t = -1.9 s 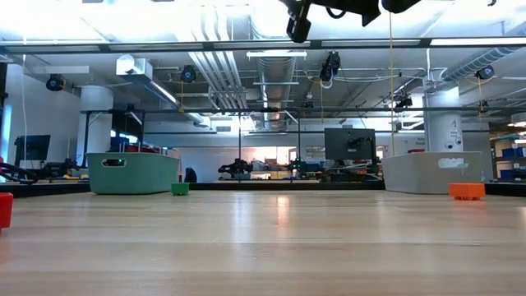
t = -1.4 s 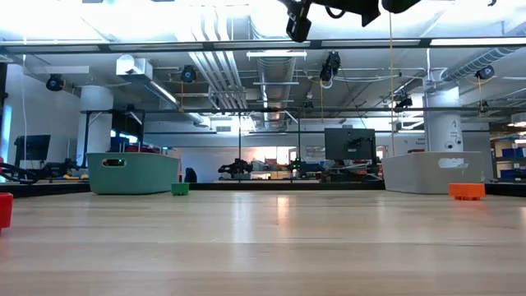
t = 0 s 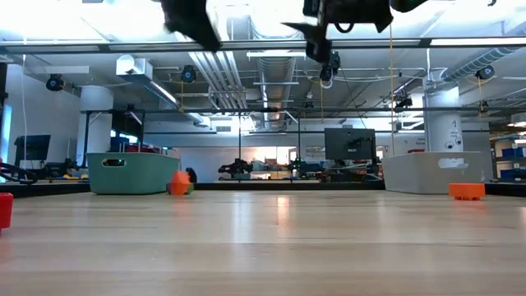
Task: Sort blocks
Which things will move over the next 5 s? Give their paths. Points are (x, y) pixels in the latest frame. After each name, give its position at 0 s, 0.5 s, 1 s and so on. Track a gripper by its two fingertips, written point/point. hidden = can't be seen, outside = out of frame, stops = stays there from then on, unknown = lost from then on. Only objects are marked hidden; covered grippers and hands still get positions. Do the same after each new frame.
orange block: (180, 183) (150, 192) (150, 192) (150, 192) (152, 192) (155, 192) (156, 192) (153, 192) (154, 188) (155, 175) (161, 133)
left gripper: (214, 52)/(221, 47) (142, 113)/(161, 108) (136, 149)/(165, 142) (130, 184)/(169, 176) (131, 194)/(170, 187) (134, 197)/(171, 192) (136, 199)/(171, 196) (138, 199)/(166, 197) (141, 197)/(167, 195) (143, 186)/(170, 182) (150, 140)/(175, 141)
right gripper: (282, 0)/(281, 23) (288, 5)/(285, 39) (288, 9)/(287, 44) (288, 13)/(288, 48) (290, 15)/(289, 50) (292, 16)/(291, 51) stops

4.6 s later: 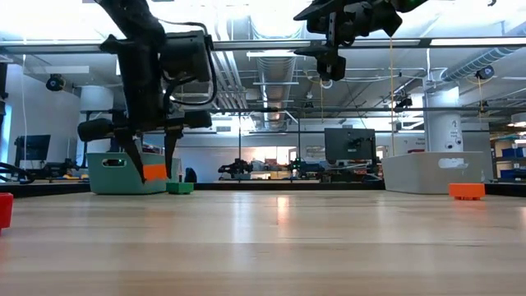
orange block: (155, 173) (160, 125) (147, 135) (134, 144) hidden hidden hidden hidden hidden hidden hidden
left gripper: (144, 183)/(170, 178) (150, 131)/(175, 133) (138, 139)/(160, 141) (127, 148)/(146, 150) (132, 145)/(151, 146) (152, 105)/(172, 101) (154, 63)/(171, 57) (142, 35)/(153, 28) (129, 6)/(134, 0) (124, 4)/(129, 0) (119, 2)/(124, 0)
right gripper: (293, 18)/(293, 52) (293, 18)/(293, 52) (293, 18)/(293, 52) (293, 18)/(293, 52) (293, 18)/(293, 52) (289, 28)/(294, 59) (263, 51)/(272, 73) (224, 78)/(236, 91) (185, 104)/(200, 109) (181, 130)/(199, 132) (177, 155)/(199, 156)

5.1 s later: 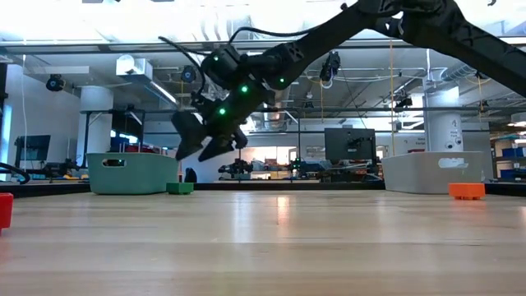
green block: (180, 188) (180, 188) (180, 188) (180, 188) (180, 188) (180, 188) (180, 186) (180, 184) (187, 175) (206, 153) (249, 128)
right gripper: (177, 160)/(199, 161) (174, 169)/(197, 170) (169, 172)/(190, 173) (171, 181)/(190, 181) (174, 193)/(193, 190) (177, 193)/(193, 190) (179, 191)/(191, 188) (181, 189)/(189, 187) (189, 179)/(196, 176) (209, 156)/(215, 153) (252, 129)/(258, 127)

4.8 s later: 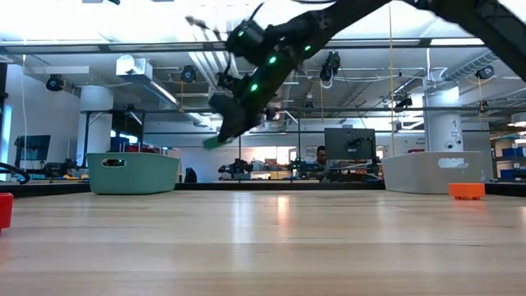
green block: (216, 141) (287, 119) (345, 115) (377, 128) (410, 141) hidden hidden hidden hidden hidden hidden
left gripper: (118, 5)/(124, 0) (122, 6)/(128, 0) (127, 9)/(133, 0) (128, 10)/(134, 0) (129, 11)/(135, 0) (129, 11)/(135, 0) (134, 11)/(138, 0) outside outside outside outside
right gripper: (219, 143)/(225, 141) (289, 120)/(295, 118) (345, 117)/(353, 115) (375, 129)/(387, 128) (406, 141)/(420, 141) (413, 144)/(431, 144) (386, 116)/(404, 120) (370, 56)/(378, 67) (365, 28)/(367, 41) stops

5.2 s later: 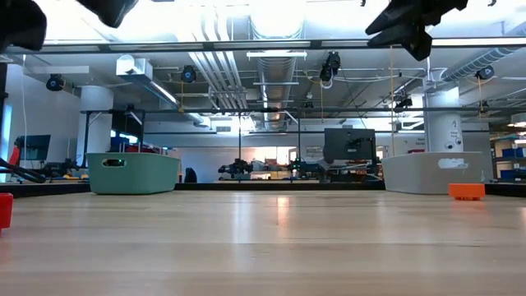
red block: (2, 212) (2, 212) (2, 212) (2, 212) (2, 212) (5, 191) (20, 81) hidden hidden hidden hidden
left gripper: outside (0, 152)/(0, 144) (0, 185)/(0, 171) (0, 217)/(0, 199) (0, 230)/(0, 213) (0, 207)/(3, 196) (0, 100)/(20, 92) outside outside outside outside
right gripper: (366, 32)/(367, 44) (366, 34)/(368, 47) (367, 36)/(369, 50) (367, 38)/(370, 52) (368, 39)/(370, 52) (368, 39)/(370, 52) (368, 39)/(370, 52) (366, 42)/(368, 52) (365, 47)/(369, 54) stops

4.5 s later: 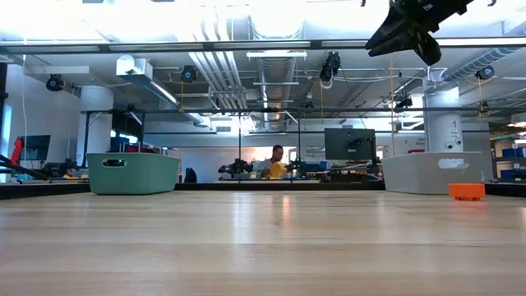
orange block: (467, 192) (467, 192) (467, 192) (467, 192) (467, 192) (467, 192) (467, 192) (467, 192) (448, 175) (417, 146) (386, 118)
left gripper: outside outside outside outside outside (205, 15)/(209, 8) (209, 29)/(221, 17) (210, 32)/(222, 21) (213, 30)/(224, 18) (218, 25)/(228, 13) (223, 21)/(232, 8)
right gripper: (364, 47)/(368, 54) (364, 47)/(368, 54) (365, 46)/(368, 54) (372, 48)/(375, 56) (409, 76)/(417, 81) (443, 117)/(457, 121) (452, 154)/(472, 157) (455, 188)/(474, 186) (436, 178)/(454, 177) (405, 148)/(424, 149) (374, 117)/(394, 121)

